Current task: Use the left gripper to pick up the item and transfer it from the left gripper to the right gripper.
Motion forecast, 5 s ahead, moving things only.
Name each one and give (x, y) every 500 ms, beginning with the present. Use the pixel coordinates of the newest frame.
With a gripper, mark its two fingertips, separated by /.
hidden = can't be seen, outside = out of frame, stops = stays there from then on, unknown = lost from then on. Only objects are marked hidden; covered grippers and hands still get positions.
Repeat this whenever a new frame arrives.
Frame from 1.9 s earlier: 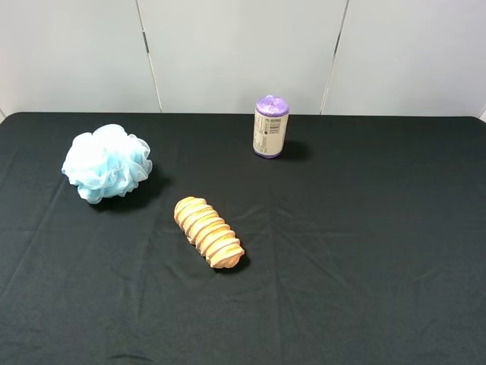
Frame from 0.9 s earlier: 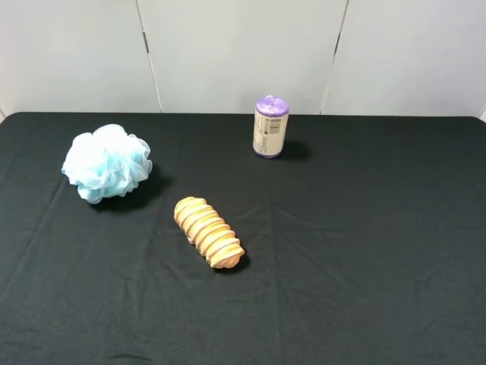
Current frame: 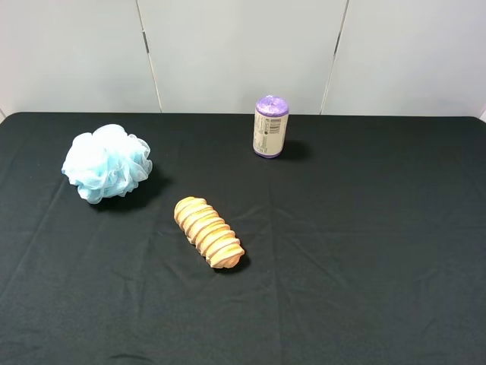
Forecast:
light blue mesh bath sponge: (107, 163) (107, 163) (107, 163) (107, 163) (107, 165) (109, 167) (112, 167) (112, 161) (108, 138) (113, 113) (155, 117)
left gripper: outside outside (52, 138)/(0, 132) (95, 143)/(39, 136) (128, 157)/(72, 149) (128, 170)/(92, 163) (121, 167)/(109, 163) (116, 158)/(107, 154) (105, 129)/(96, 126) (105, 101)/(97, 99) (145, 103)/(136, 102)

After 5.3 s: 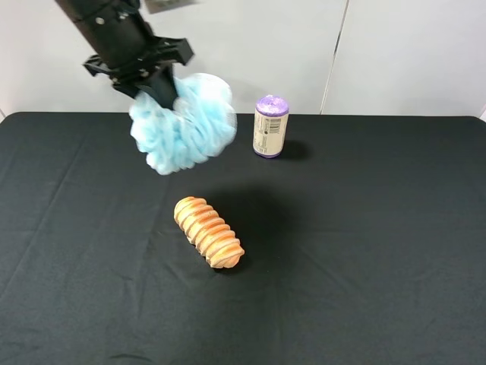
light blue mesh bath sponge: (183, 123) (250, 141) (292, 156) (295, 157) (295, 157) (295, 157) (301, 151) (314, 143) (330, 137) (336, 136) (333, 139)
left gripper: (172, 109)/(163, 107) (236, 126)/(227, 125) (275, 140)/(265, 139) (278, 141)/(268, 140) (278, 141)/(268, 140) (278, 141)/(268, 140) (285, 137)/(275, 136) (297, 130)/(287, 130) (315, 122)/(305, 123) (330, 117)/(319, 119) (332, 115)/(321, 118)
right gripper: outside outside outside (436, 227)/(484, 144) (366, 190)/(411, 116) (314, 173)/(359, 108) (301, 170)/(345, 107) (294, 168)/(340, 105) (293, 165)/(338, 102) (289, 172)/(327, 112) (290, 174)/(308, 142)

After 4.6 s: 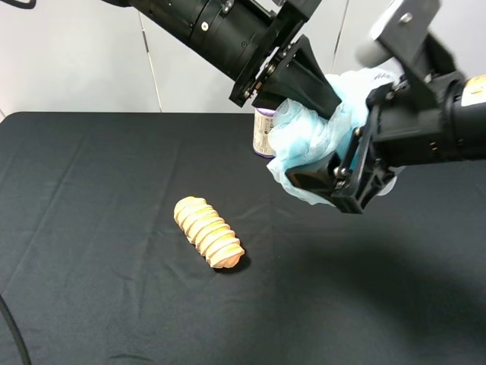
light blue mesh bath sponge: (336, 137) (331, 140) (325, 149) (323, 153) stops
left gripper: (333, 116)/(322, 119) (332, 115)/(321, 118) (341, 120)/(288, 135) (313, 132)/(256, 138) (277, 128)/(223, 120) (238, 92)/(180, 74) (174, 61)/(104, 37) (84, 142)/(17, 125) outside outside outside
right gripper: (287, 176)/(322, 116) (291, 173)/(303, 152) (292, 179)/(300, 163) stops

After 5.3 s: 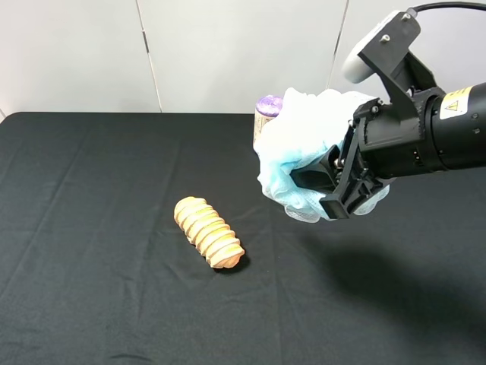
light blue mesh bath sponge: (322, 154) (322, 154) (322, 154) (339, 156) (358, 156) (368, 159) (370, 168) (369, 184) (365, 202) (367, 199) (372, 193)
right gripper: (291, 176)/(299, 163) (290, 176)/(299, 163) (290, 176)/(299, 163) (308, 174)/(317, 162) (330, 171)/(340, 162) (345, 173)/(356, 166) (350, 180)/(361, 174) (350, 196)/(363, 190) (342, 204)/(387, 191) (348, 191)/(395, 177) (370, 152)/(423, 139)

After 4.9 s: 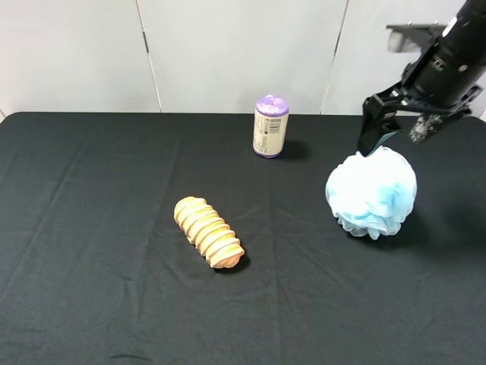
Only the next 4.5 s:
right gripper: (364, 155)/(415, 142) (388, 144)/(447, 129) outside outside outside outside outside outside outside outside

